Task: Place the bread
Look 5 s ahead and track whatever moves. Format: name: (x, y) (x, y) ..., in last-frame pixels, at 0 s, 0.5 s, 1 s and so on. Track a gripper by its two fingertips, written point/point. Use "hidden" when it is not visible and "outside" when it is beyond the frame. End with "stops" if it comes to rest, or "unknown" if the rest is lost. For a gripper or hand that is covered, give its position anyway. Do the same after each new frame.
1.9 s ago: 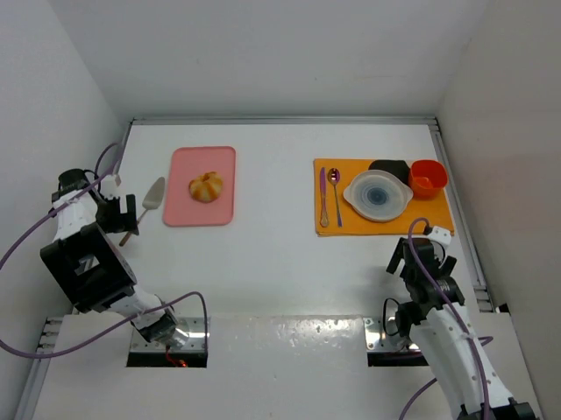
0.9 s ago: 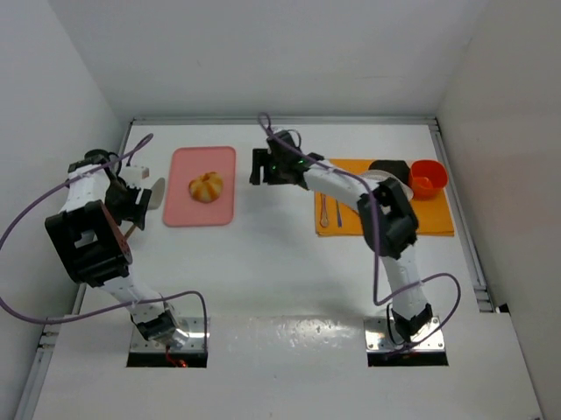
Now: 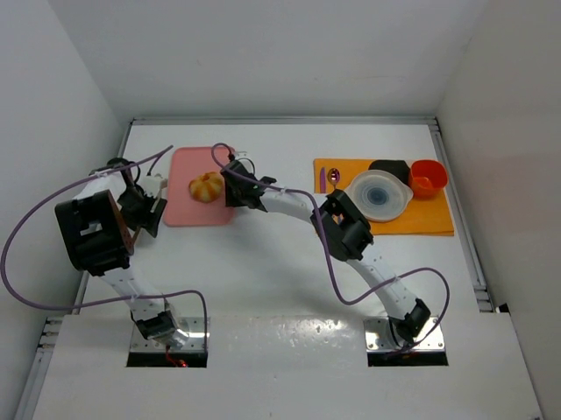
bread roll: (206, 187) (206, 187) (206, 187) (208, 186) (205, 189) (206, 192) (208, 194) (214, 199) (215, 196) (212, 189) (202, 182)
cake server with wooden handle: (146, 206) (146, 206) (148, 206) (150, 205) (143, 167) (166, 175) (171, 187) (182, 204) (190, 208) (193, 204) (185, 197)
robot's left gripper: (136, 229)/(155, 235) (130, 228)/(146, 234) (132, 235)/(141, 238) (136, 237)/(139, 238) (116, 204)/(120, 206) (132, 196)/(134, 199) (131, 212)/(133, 215) (135, 214)/(136, 217) (158, 217)/(160, 220) (163, 219)/(164, 222) (150, 219)/(151, 222)

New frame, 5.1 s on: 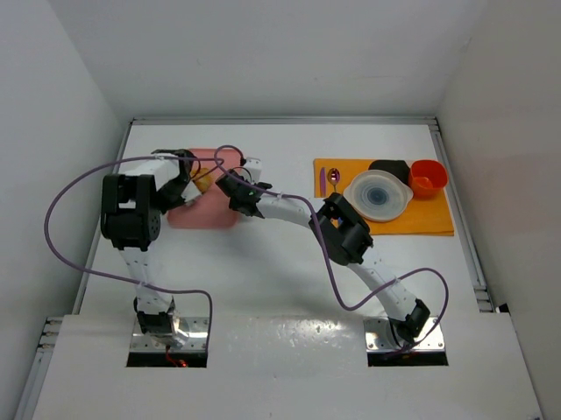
bread roll: (198, 180) (195, 169) (199, 158) (201, 158) (201, 149) (201, 144) (238, 139) (291, 136) (342, 155) (366, 175) (382, 186)
cake server with wooden handle: (181, 195) (181, 186) (184, 178) (185, 180) (184, 174) (183, 171) (217, 165) (265, 158) (314, 170) (338, 183) (349, 186)
robot's left gripper: (144, 216)/(146, 219) (141, 206)/(143, 209) (150, 198)/(152, 201) (153, 203)/(155, 205) (152, 195)/(155, 197) (152, 194)/(155, 196) (163, 186)/(165, 189) (220, 167)/(222, 170) (283, 183)/(283, 186) (301, 192)/(301, 195) (309, 182)/(309, 185)
robot's right gripper: (241, 201)/(241, 201) (241, 201)/(241, 201) (241, 201)/(241, 201) (240, 201)/(240, 201) (239, 200)/(239, 200) (235, 196)/(235, 196) (253, 186)/(264, 188) (339, 181)/(352, 185) (394, 229)/(406, 236) (397, 243)/(408, 249) (395, 243)/(404, 249)

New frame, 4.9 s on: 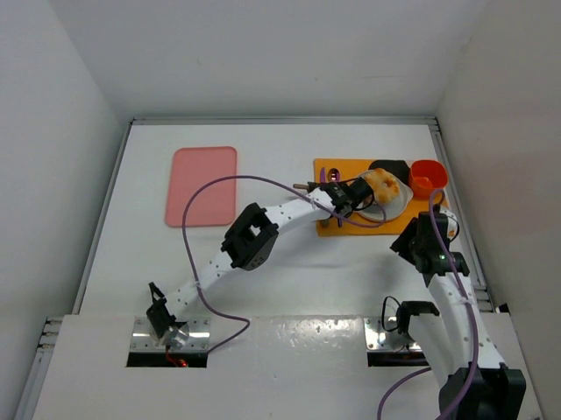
cake server with wooden handle: (349, 187) (348, 183) (343, 179) (340, 177) (339, 172) (335, 166) (329, 161) (317, 141) (225, 109) (151, 185) (153, 207)
robot's left gripper: (308, 184)/(308, 187) (313, 171)/(312, 174) (311, 158)/(309, 161) (313, 154)/(311, 156) (324, 141)/(322, 143) (317, 146)/(315, 148) (309, 140)/(307, 142) (285, 115)/(283, 117) (188, 116)/(189, 119) (127, 227)/(131, 228) (136, 237)/(140, 238)
robot's right gripper: (395, 243)/(405, 250) (394, 242)/(404, 248) (394, 241)/(403, 248) (394, 241)/(403, 247) (394, 227)/(404, 233) (391, 217)/(401, 223) (391, 217)/(402, 222) (390, 217)/(400, 222) (394, 219)/(403, 226) (391, 242)/(401, 251) (392, 247)/(408, 261)

